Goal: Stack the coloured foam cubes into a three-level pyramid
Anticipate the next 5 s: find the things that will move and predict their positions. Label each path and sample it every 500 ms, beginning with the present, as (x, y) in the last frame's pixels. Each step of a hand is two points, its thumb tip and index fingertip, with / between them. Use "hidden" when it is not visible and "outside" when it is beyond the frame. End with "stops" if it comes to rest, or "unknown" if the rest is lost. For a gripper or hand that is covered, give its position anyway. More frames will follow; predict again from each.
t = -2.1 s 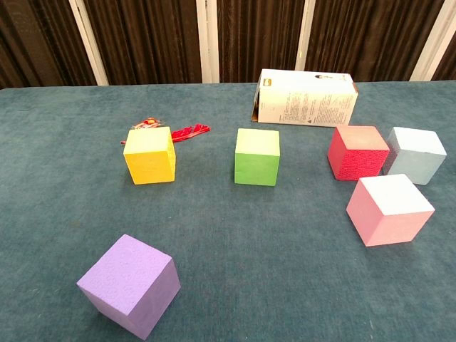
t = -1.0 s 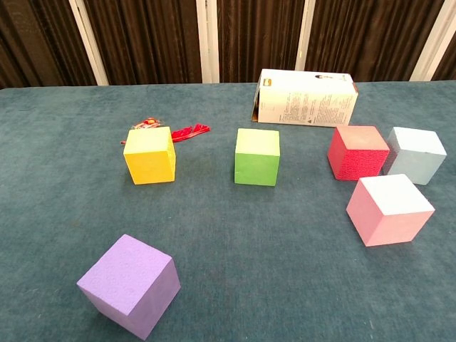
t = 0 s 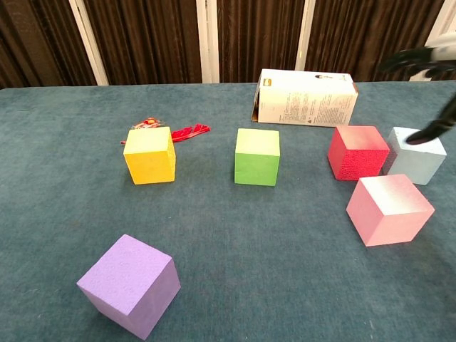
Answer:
red foam cube: (358, 152) (358, 152) (358, 152) (358, 152) (358, 152) (357, 152) (352, 151) (334, 151) (317, 158) (316, 155) (313, 156)
right robot hand: (409, 141)/(380, 69) (350, 146)/(334, 90) (360, 153)/(349, 107) (367, 160)/(357, 119) (363, 165)/(353, 126) (359, 161)/(349, 127) (350, 154)/(344, 126) (334, 155)/(326, 126) (318, 163)/(308, 131) (314, 161)/(307, 129) (310, 162)/(305, 131)

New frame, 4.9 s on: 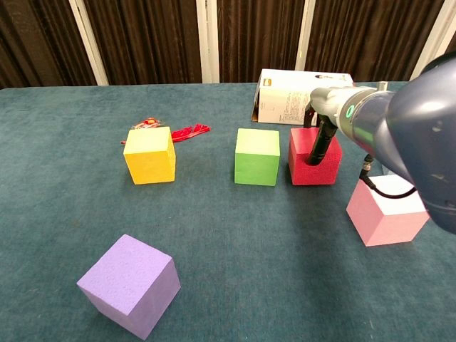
red foam cube: (314, 156) (306, 158) (306, 157) (303, 159) stops
right robot hand: (311, 162)/(306, 130) (304, 163)/(299, 132) (302, 162)/(299, 132) (297, 164)/(295, 133) (295, 164)/(294, 133) (296, 163)/(294, 133) (296, 164)/(293, 132) (296, 164)/(291, 131) (297, 165)/(292, 130) (298, 165)/(293, 130) (301, 172)/(293, 130)

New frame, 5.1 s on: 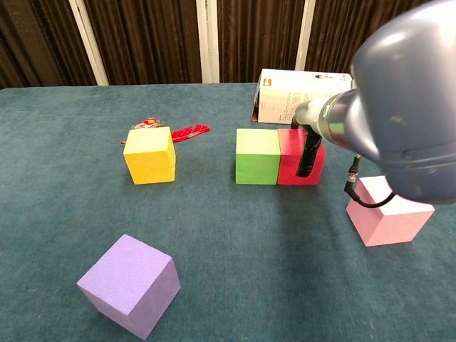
right robot hand: (302, 174)/(294, 130) (311, 140)/(302, 79) (429, 100)/(425, 24) outside outside outside outside outside outside outside outside
left robot hand: outside outside outside outside (0, 118)/(28, 65) (95, 155)/(119, 105) (140, 152)/(157, 110) (140, 157)/(155, 119) (145, 160)/(158, 126) (145, 159)/(157, 128) (148, 154)/(159, 125)

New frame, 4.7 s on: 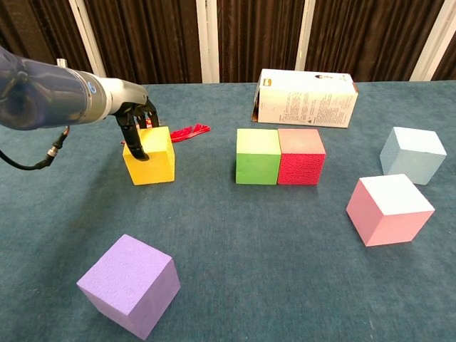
yellow foam cube: (150, 155) (156, 151) (185, 140) (195, 143) (205, 147) (213, 156) (213, 151) (212, 151) (211, 153) (213, 155) (215, 156)
left robot hand: (145, 158)/(156, 128) (150, 152)/(162, 123) (177, 141)/(192, 111) (187, 144)/(201, 114) (198, 149)/(209, 120) (206, 157)/(218, 128) (208, 153)/(219, 124) (208, 153)/(218, 124) (206, 155)/(216, 126) (209, 155)/(218, 127) (212, 156)/(220, 126)

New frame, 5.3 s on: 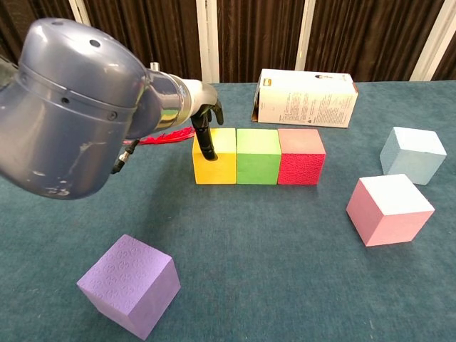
right robot hand: outside outside outside outside (443, 129)/(427, 59) (413, 140)/(407, 80) (415, 153)/(408, 105) (420, 159)/(412, 118) (420, 162)/(412, 124) (421, 162)/(414, 128) (417, 160)/(411, 129)
left robot hand: (212, 157)/(221, 123) (219, 117)/(228, 68) (140, 24)/(142, 0) outside outside outside outside outside outside outside outside

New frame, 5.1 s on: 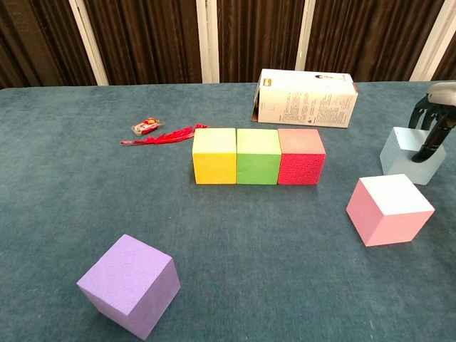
light blue foam cube: (412, 155) (410, 152) (381, 123) (331, 95) (288, 95) (284, 107) (285, 113) (281, 115) (278, 117) stops
right robot hand: (415, 160)/(410, 129) (412, 155)/(409, 127) (383, 123)/(378, 94) (334, 94)/(326, 64) (290, 93)/(282, 64) (285, 105)/(278, 77) (285, 111)/(280, 83) (279, 115)/(277, 86) (276, 116)/(274, 87) (275, 119)/(273, 90) (277, 121)/(274, 92)

